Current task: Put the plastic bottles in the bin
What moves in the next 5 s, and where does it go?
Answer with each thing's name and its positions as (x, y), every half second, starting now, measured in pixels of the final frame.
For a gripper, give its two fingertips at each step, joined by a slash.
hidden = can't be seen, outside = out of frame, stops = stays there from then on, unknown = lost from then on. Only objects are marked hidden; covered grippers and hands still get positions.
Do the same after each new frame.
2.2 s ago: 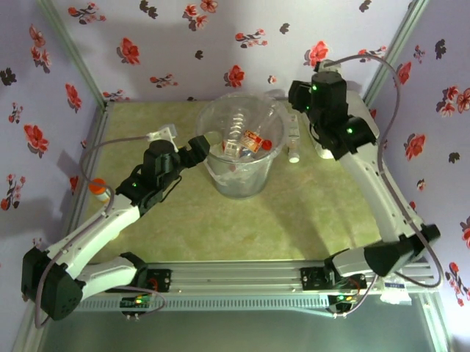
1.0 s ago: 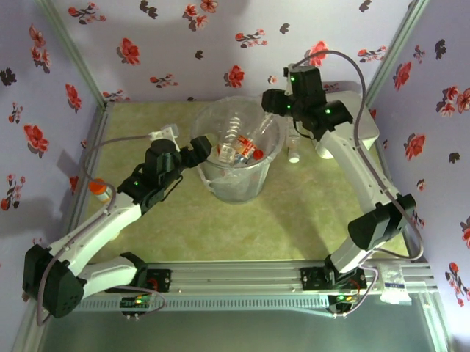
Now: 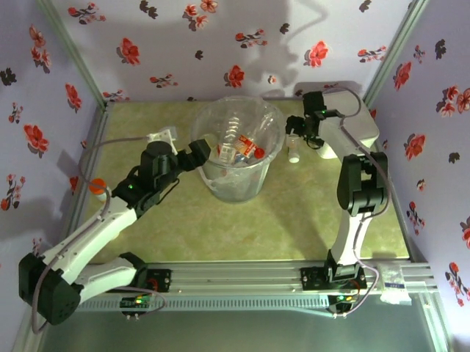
clear bottle with white and green label: (293, 136) (295, 136) (297, 136) (296, 136) (299, 129) (308, 103) (270, 94) (223, 110) (208, 126) (209, 128) (212, 130)
robot's left gripper: (184, 150)/(205, 142) (183, 142)/(204, 133) (179, 141)/(201, 133) (178, 143)/(199, 134) (175, 146)/(196, 137) (173, 146)/(194, 138) (173, 140)/(194, 132) (167, 123)/(191, 114) (174, 114)/(198, 106) (177, 105)/(194, 100) (203, 103)/(210, 102)
robot's right gripper: (289, 131)/(312, 139) (286, 145)/(301, 150) (297, 130)/(306, 135) (288, 129)/(309, 136) (291, 136)/(304, 140) (318, 101)/(333, 107) (257, 104)/(273, 106) (217, 123)/(233, 123) (221, 124)/(242, 124) (247, 128)/(267, 130) (268, 138)/(287, 142)

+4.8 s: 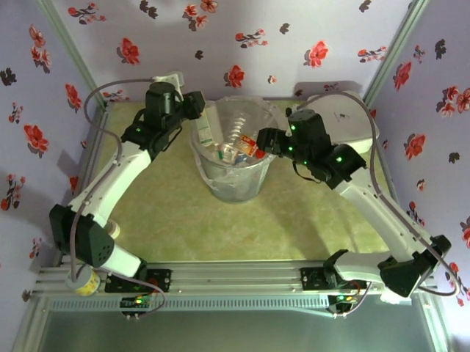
clear bottle with white and green label: (210, 129) (215, 132) stops
bottle with red label and cap: (247, 146) (252, 149) (256, 151) (255, 149) (252, 146) stops
robot's left gripper: (192, 98)/(200, 96) (212, 104)/(218, 104) (203, 102)/(218, 102) (218, 113)/(227, 113) (227, 112)/(237, 112) (210, 107)/(228, 109) (153, 129)/(183, 129) (127, 180)/(156, 177) (127, 173)/(153, 170) (123, 165)/(149, 162) (124, 164)/(150, 161)
robot's right gripper: (262, 136)/(281, 140) (278, 139)/(297, 144) (285, 133)/(305, 140) (284, 111)/(296, 114) (263, 111)/(273, 114) (279, 112)/(298, 116) (312, 146)/(341, 155) (320, 176)/(347, 182) (323, 163)/(349, 171) (323, 161)/(348, 168) (322, 160)/(347, 167)

